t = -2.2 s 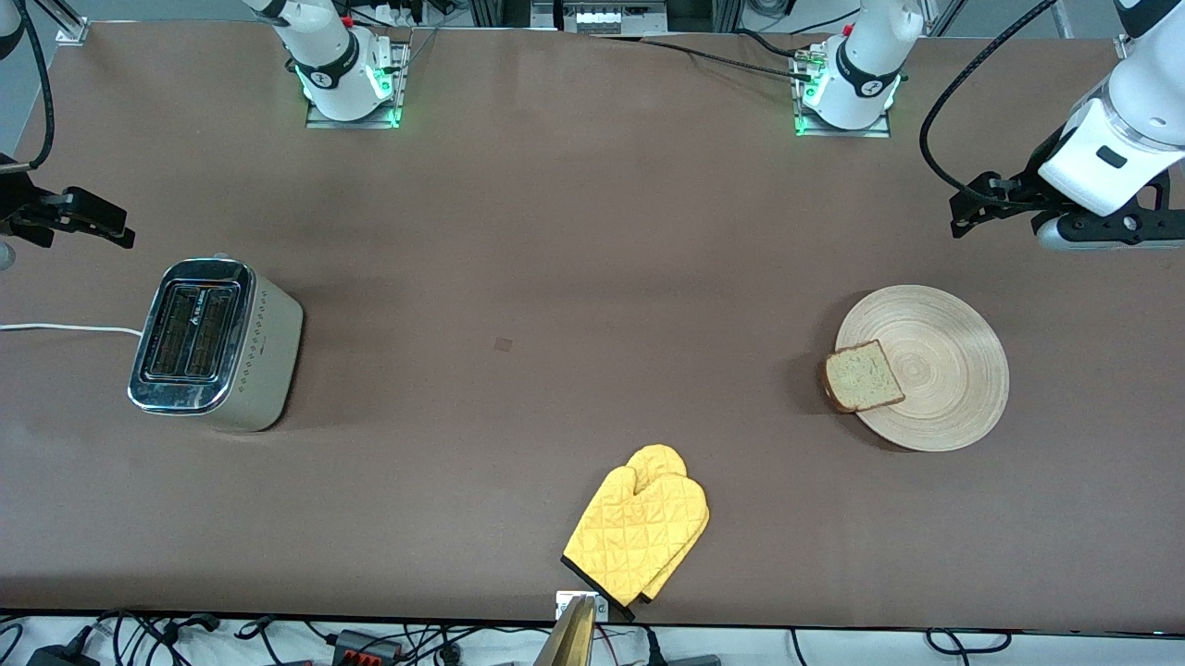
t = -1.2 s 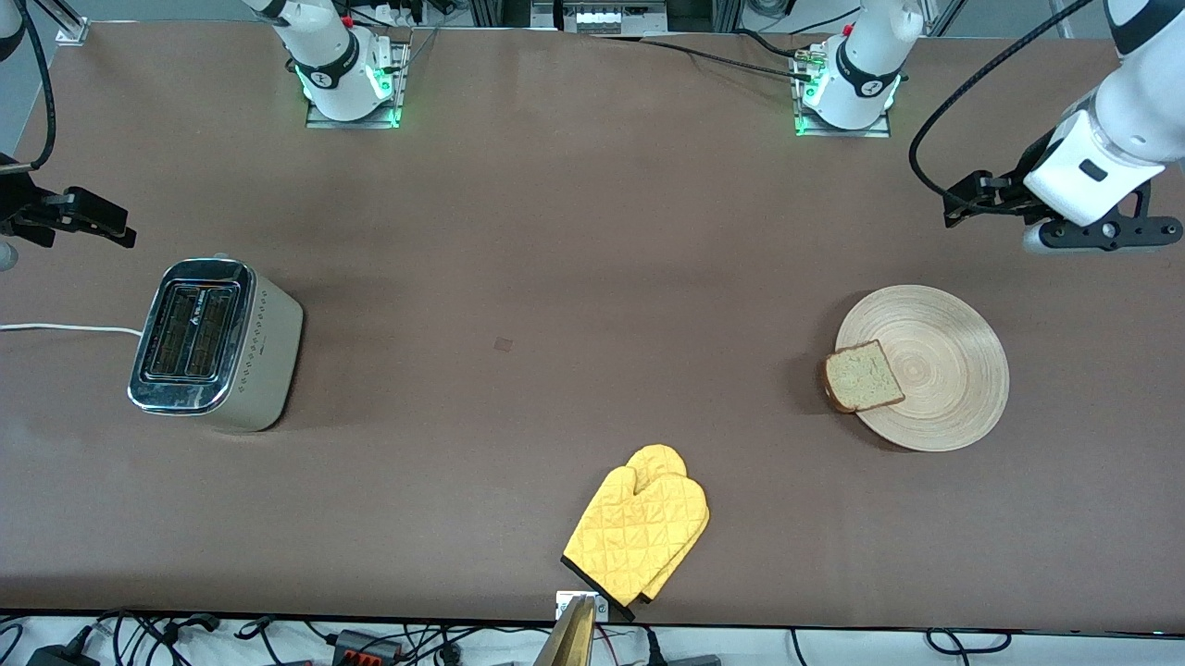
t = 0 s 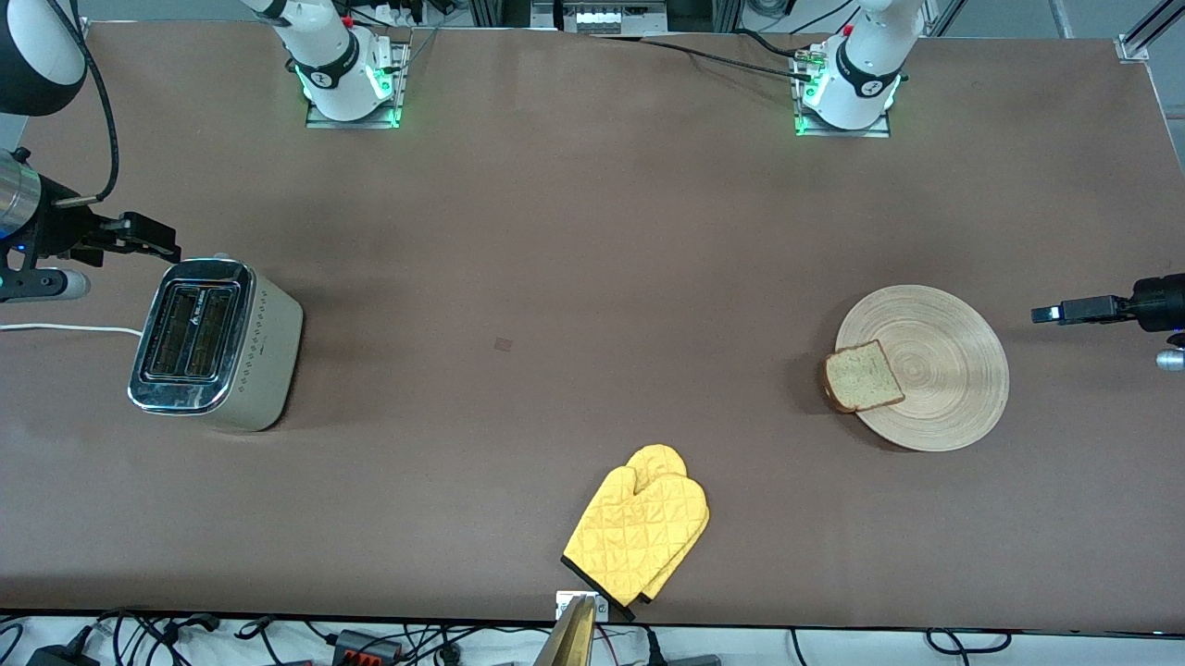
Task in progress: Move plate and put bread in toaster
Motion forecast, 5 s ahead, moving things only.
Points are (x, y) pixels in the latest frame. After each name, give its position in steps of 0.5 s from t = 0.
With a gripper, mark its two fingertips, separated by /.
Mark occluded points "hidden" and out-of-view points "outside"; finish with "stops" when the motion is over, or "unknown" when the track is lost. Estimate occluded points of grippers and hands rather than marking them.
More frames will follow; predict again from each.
round wooden plate: (922, 368) (922, 368) (915, 370) (843, 354) (714, 354) (598, 347) (570, 342) stops
slice of bread: (863, 377) (863, 377) (856, 379) (775, 349) (647, 343) (532, 341) (505, 335) stops
robot's left gripper: (1033, 317)/(1055, 320) (987, 335)/(994, 340) (968, 347)/(969, 347) (907, 340)/(907, 342) (775, 343)/(775, 344) (655, 338)/(656, 339) (626, 327)/(629, 329) (676, 333)/(687, 349) (826, 317)/(846, 348) (963, 299)/(1019, 334) (1016, 227)/(1091, 255)
robot's right gripper: (105, 260)/(175, 257) (115, 260)/(186, 255) (119, 254)/(189, 249) (124, 253)/(193, 247) (143, 249)/(209, 243) (160, 241)/(223, 234) (172, 243)/(231, 237) (195, 245)/(249, 238) (276, 272)/(325, 268) (350, 288)/(394, 289) (387, 295)/(426, 300)

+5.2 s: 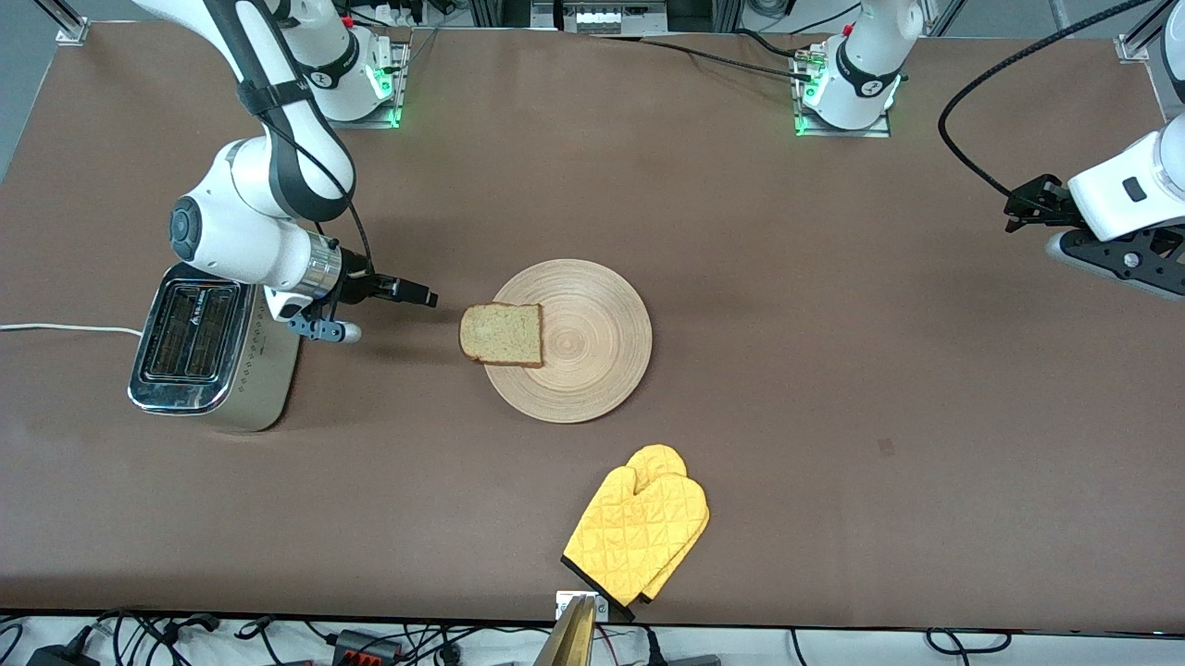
robot's left gripper: (1013, 226)/(1087, 252) (1024, 256)/(1102, 263) (1008, 252)/(1084, 253) (1013, 243)/(1090, 243) (1013, 229)/(1090, 230) (990, 226)/(1065, 228) stops
robot's right gripper: (395, 295)/(433, 301) (415, 306)/(447, 312) (435, 311)/(468, 314) (454, 312)/(485, 316) (457, 326)/(489, 328) (457, 332)/(489, 330) (463, 335)/(488, 333) (466, 336)/(487, 335) (472, 337)/(483, 336) stops

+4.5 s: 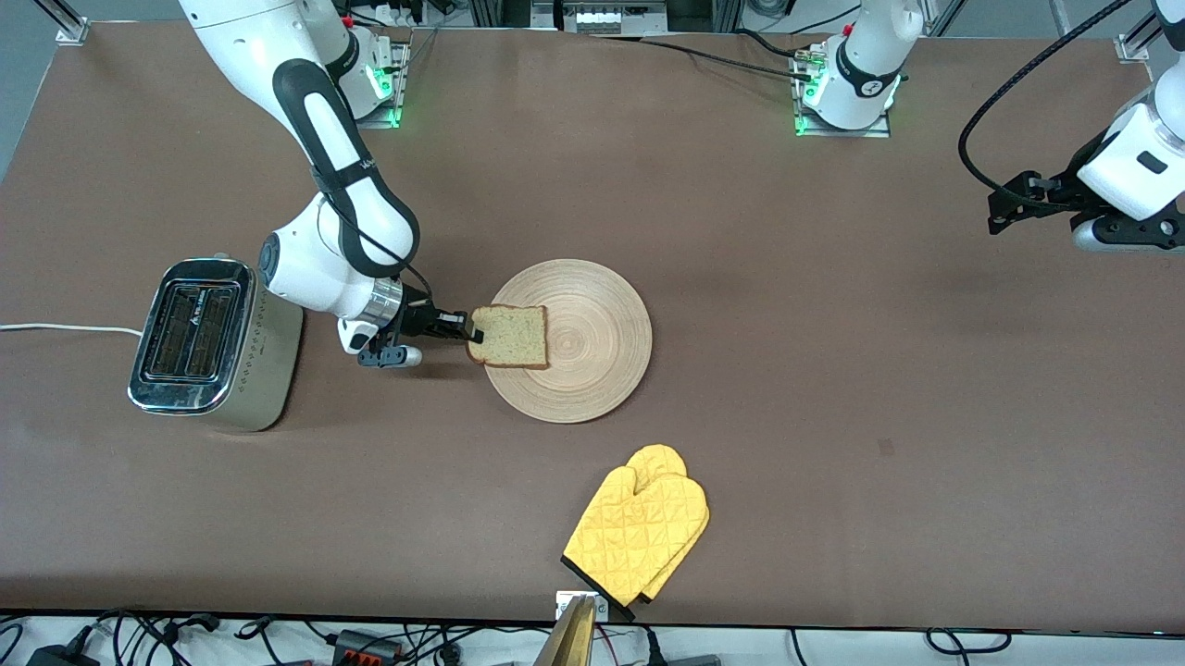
slice of bread: (507, 337) (506, 344) (482, 333) (383, 297) (257, 271) (181, 279) (156, 301) (162, 317) (177, 329) (185, 335) (191, 339)
robot's right gripper: (477, 338)/(480, 337) (479, 343)/(482, 342) (455, 337)/(459, 337) (350, 309)/(354, 308) (226, 273)/(231, 272) (145, 278)/(152, 278) (126, 307)/(133, 306) (133, 325)/(140, 324) (151, 333)/(158, 332) (159, 343)/(165, 343) (167, 350)/(173, 350)

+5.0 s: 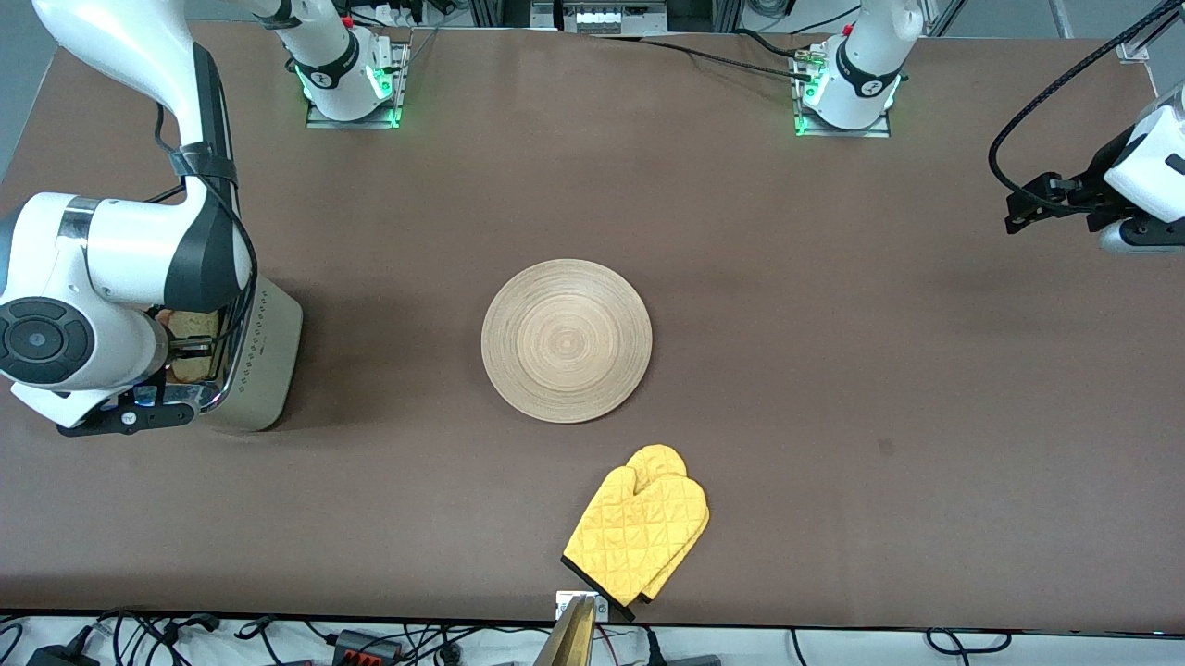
robot's right gripper: (167, 350)/(173, 350) (157, 352)/(189, 350) (152, 344)/(218, 340) (164, 312)/(232, 307) (165, 302)/(233, 297) (166, 293)/(234, 288) (145, 277)/(213, 268) (146, 263)/(219, 262) (144, 241)/(216, 248) stops

